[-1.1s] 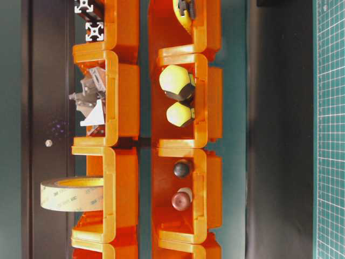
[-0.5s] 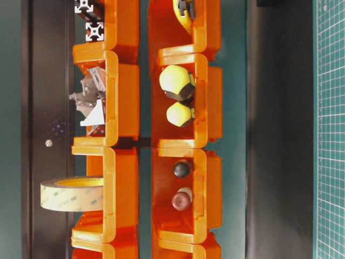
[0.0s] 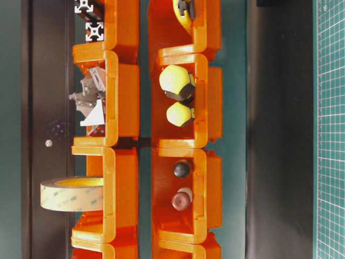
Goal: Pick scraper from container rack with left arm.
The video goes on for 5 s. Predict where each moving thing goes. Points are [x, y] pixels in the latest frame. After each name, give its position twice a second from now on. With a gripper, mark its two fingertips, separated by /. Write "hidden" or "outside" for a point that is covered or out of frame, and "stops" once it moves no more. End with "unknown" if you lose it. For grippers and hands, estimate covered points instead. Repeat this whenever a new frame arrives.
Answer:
scraper with wooden handle: hidden hidden hidden hidden hidden hidden hidden hidden [154, 257] [95, 237] [105, 128]

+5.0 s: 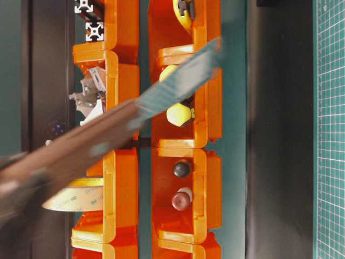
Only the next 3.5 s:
scraper with wooden handle: [105, 128] [215, 114] [254, 112] [269, 109] [281, 104] [302, 95] [324, 85] [342, 77]
black two-finger gripper: [25, 155]/[45, 173] [151, 134]/[170, 146] [200, 126]/[219, 137] [201, 121]/[236, 132] [194, 116]/[249, 127] outside outside outside

